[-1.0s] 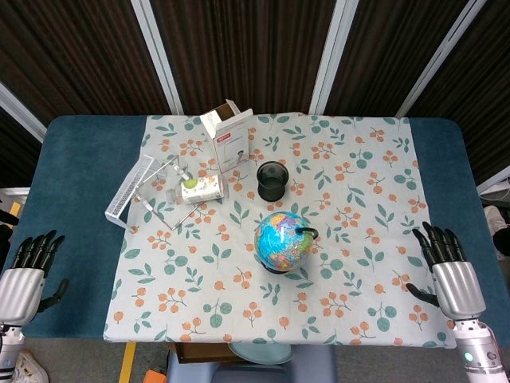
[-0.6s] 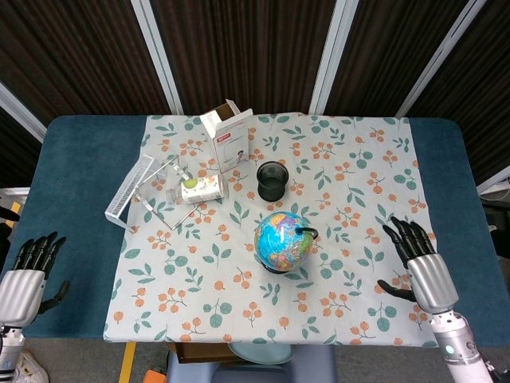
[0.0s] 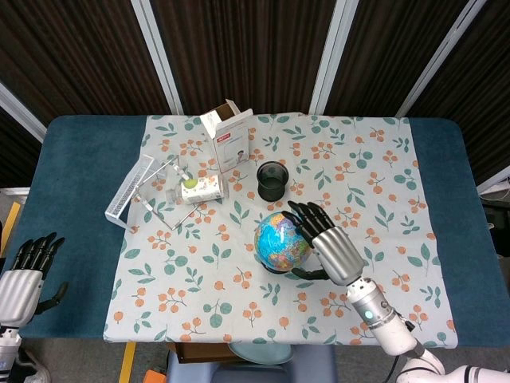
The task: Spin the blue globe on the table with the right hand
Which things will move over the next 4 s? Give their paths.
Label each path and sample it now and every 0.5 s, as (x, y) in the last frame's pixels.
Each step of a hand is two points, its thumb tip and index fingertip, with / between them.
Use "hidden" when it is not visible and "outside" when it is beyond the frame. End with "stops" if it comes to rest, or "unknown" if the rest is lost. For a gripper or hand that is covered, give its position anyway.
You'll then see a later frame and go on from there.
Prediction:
right robot hand: (292, 271)/(282, 212) (283, 269)/(272, 211) (295, 263)/(288, 204) (308, 251)/(303, 195) (316, 269)/(307, 213) (295, 270)/(285, 212) (292, 265)/(283, 207) (302, 256)/(296, 199) (310, 248)/(304, 192)

